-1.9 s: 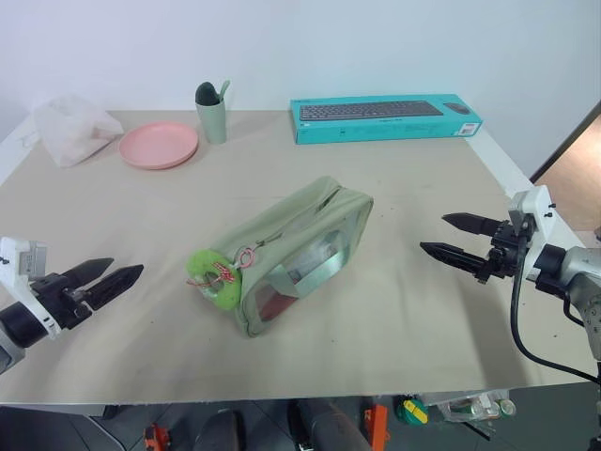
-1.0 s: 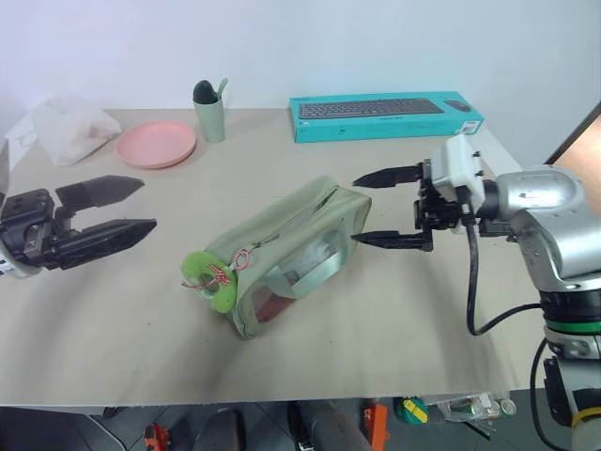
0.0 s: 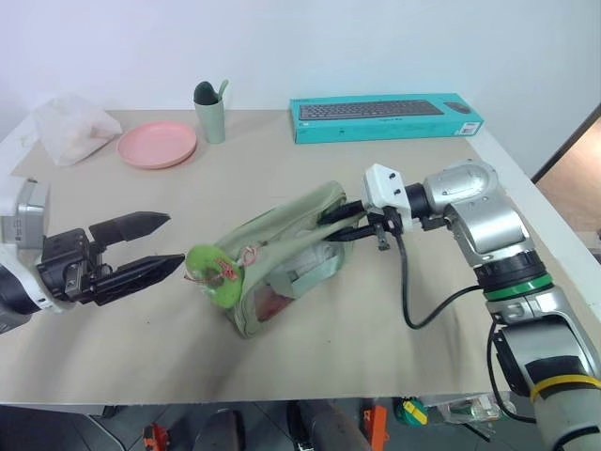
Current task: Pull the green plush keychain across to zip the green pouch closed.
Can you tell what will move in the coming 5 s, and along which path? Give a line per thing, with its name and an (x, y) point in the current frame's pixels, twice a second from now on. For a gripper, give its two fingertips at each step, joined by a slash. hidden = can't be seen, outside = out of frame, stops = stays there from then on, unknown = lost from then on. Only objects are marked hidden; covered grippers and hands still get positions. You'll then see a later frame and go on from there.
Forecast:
green zippered pouch: (281, 256) (278, 246) (279, 221) (266, 222) (253, 224) (258, 224) (259, 224) (261, 226) (259, 233) stops
green plush keychain: (215, 275) (210, 246) (203, 196) (185, 206) (168, 211) (171, 211) (171, 211) (173, 209) (173, 204) stops
left gripper: (171, 217)/(185, 256) (144, 194)/(162, 230) (143, 191)/(162, 225) (147, 194)/(166, 228) (155, 196)/(175, 231) (167, 200)/(185, 234) (177, 202)/(195, 238) (175, 202)/(196, 235) (150, 203)/(178, 218) (146, 208)/(172, 212) (163, 209)/(176, 210)
right gripper: (317, 221)/(324, 239) (323, 216)/(321, 228) (323, 192)/(318, 204) (300, 200)/(295, 213) (277, 197)/(270, 234) (313, 165)/(306, 209) (345, 186)/(334, 217) (329, 209)/(324, 217) (328, 223)/(322, 234) stops

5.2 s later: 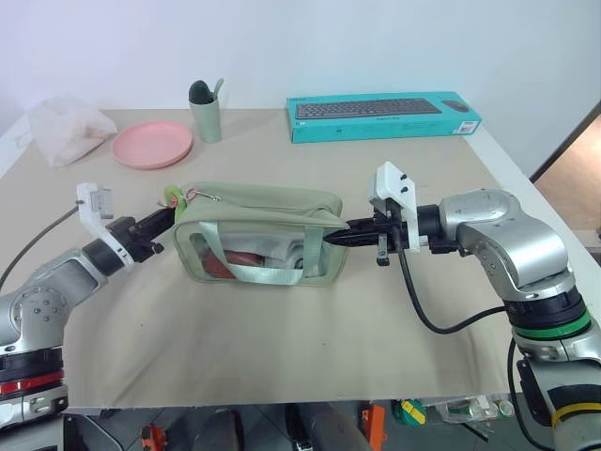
green plush keychain: (176, 203) (201, 196) (233, 191) (239, 190) stops
left gripper: (175, 208)/(179, 210) (184, 182)/(195, 187) (197, 154)/(215, 162) (172, 178)/(188, 186) (184, 229)/(197, 239) (193, 229)/(198, 233) (195, 230)/(200, 234) stops
right gripper: (329, 227)/(323, 239) (329, 227)/(323, 239) (329, 227)/(323, 239) (329, 227)/(323, 239) (329, 227)/(324, 238) (331, 222)/(325, 241) (341, 178)/(330, 215) (337, 129)/(323, 174) (296, 140)/(289, 192) (254, 151)/(254, 209) (233, 173)/(235, 218)

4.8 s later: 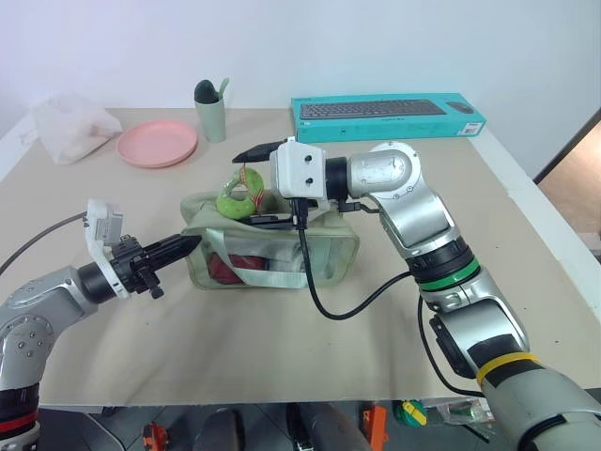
green zippered pouch: (269, 239) (269, 239) (271, 237) (272, 237) (273, 238) (276, 238) (279, 238) (281, 236) stops
green plush keychain: (240, 194) (242, 192) (261, 168) (261, 188) (254, 211) (257, 211) (260, 211) (287, 190) (331, 152) (352, 197) (368, 262)
left gripper: (196, 234)/(202, 238) (196, 234)/(202, 238) (198, 233)/(204, 237) (199, 232)/(205, 236) (202, 229)/(208, 233) (205, 229)/(211, 233) (208, 228)/(214, 232) stops
right gripper: (232, 161)/(236, 221) (235, 192)/(235, 215) (268, 169)/(266, 178) (319, 141)/(317, 148) (318, 143)/(315, 162) (288, 165)/(289, 198) (259, 188)/(263, 233) (285, 179)/(286, 203) (338, 141)/(333, 154) (354, 180)/(351, 194) (361, 239)/(362, 257)

